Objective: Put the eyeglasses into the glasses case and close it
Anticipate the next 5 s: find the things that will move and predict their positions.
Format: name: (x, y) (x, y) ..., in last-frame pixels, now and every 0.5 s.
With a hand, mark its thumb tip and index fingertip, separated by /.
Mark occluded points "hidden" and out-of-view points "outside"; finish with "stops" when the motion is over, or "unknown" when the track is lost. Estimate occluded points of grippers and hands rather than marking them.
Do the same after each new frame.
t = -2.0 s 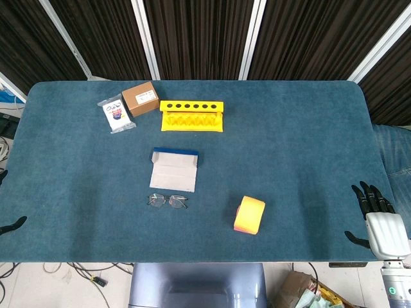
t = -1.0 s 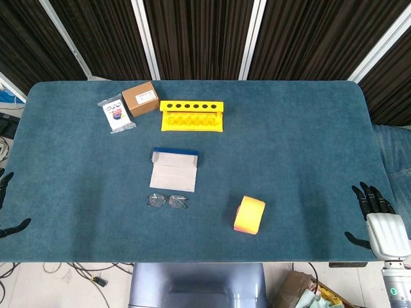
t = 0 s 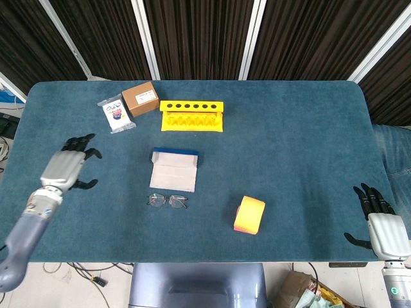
wire-rimmed eyeglasses: (168, 201) (168, 201) (168, 201) (168, 201) (168, 201) (168, 201) (167, 201) (167, 200) (165, 199) (164, 199) (163, 191)
left robot hand: (97, 180)/(101, 157) (139, 182)/(141, 173) (148, 191)/(150, 178) (162, 200)/(165, 187) (167, 201)/(170, 192) (167, 201)/(169, 194) (166, 200)/(168, 195) (166, 200)/(167, 195) (165, 199)/(166, 195) (164, 199)/(165, 194) (163, 192)/(165, 187)

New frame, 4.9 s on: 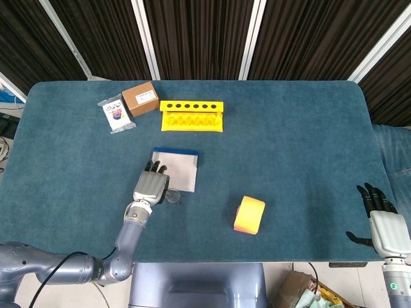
wire-rimmed eyeglasses: (162, 194) (167, 175) (169, 168) (174, 168) (175, 166) (175, 165) (175, 162) stops
left robot hand: (162, 194)/(164, 190) (166, 175)/(168, 170) (168, 169)/(169, 164) (173, 169)/(175, 163) (175, 167)/(176, 162) (175, 165)/(176, 160) (174, 164)/(175, 158) (173, 163)/(173, 156) (178, 166)/(178, 152) (176, 170)/(180, 147) (174, 184)/(179, 158)

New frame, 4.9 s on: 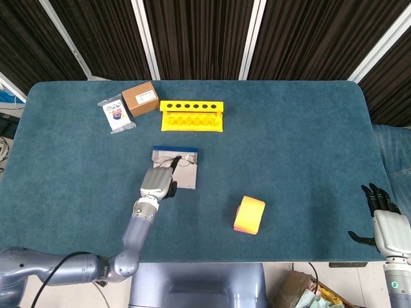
left robot hand: (175, 182)/(180, 157) (172, 187)/(176, 163) (173, 184)/(175, 160) (174, 185)/(176, 161) (175, 185)/(177, 161) (173, 184)/(175, 160) (171, 183)/(173, 159) (171, 183)/(173, 159) (170, 180)/(171, 156) (168, 177)/(169, 154) (168, 176)/(168, 153)

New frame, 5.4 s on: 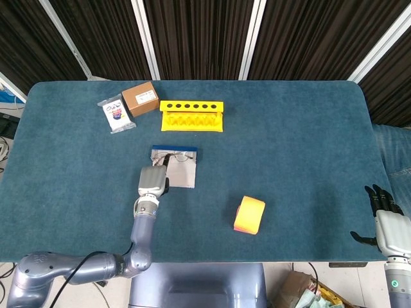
left robot hand: (168, 178)/(169, 154) (157, 185)/(159, 162) (150, 189)/(152, 167) (151, 188)/(153, 166) (151, 186)/(153, 164) (150, 183)/(152, 161) (151, 184)/(154, 160) (157, 198)/(162, 166) (165, 196)/(172, 166) (166, 194)/(175, 163) (165, 193)/(176, 161)

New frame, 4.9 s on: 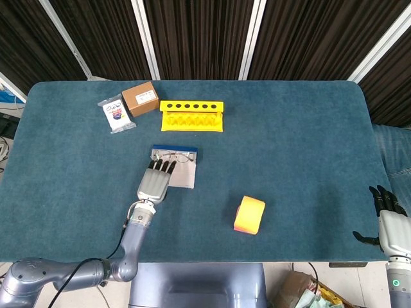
blue glasses case with grey lining: (173, 166) (173, 166) (173, 166) (174, 165) (175, 163) (176, 159) (176, 156) (177, 154) stops
left robot hand: (166, 193)/(176, 161) (165, 191)/(175, 160) (165, 189)/(175, 159) (166, 187)/(175, 160) (166, 183)/(175, 160) (167, 179)/(175, 160) (168, 175)/(175, 158) (167, 171)/(173, 156) (167, 167)/(172, 151) stops

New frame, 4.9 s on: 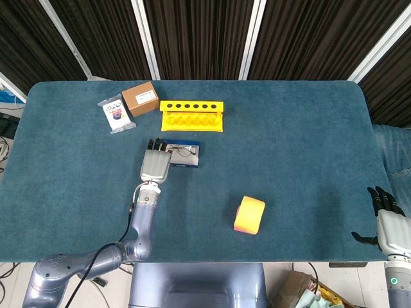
wire-rimmed eyeglasses: (175, 151) (175, 151) (167, 162) (166, 167) (172, 164) hidden hidden hidden hidden hidden hidden
blue glasses case with grey lining: (177, 153) (177, 153) (168, 162) (167, 167) (173, 165) stops
left robot hand: (165, 166)/(170, 151) (164, 167)/(170, 153) (152, 176)/(156, 158) (151, 177)/(155, 161) (161, 168)/(165, 152) (161, 162)/(165, 148) (162, 160)/(166, 146) (162, 158)/(164, 128) (155, 162)/(163, 132) (158, 167)/(168, 138) (164, 167)/(175, 141)

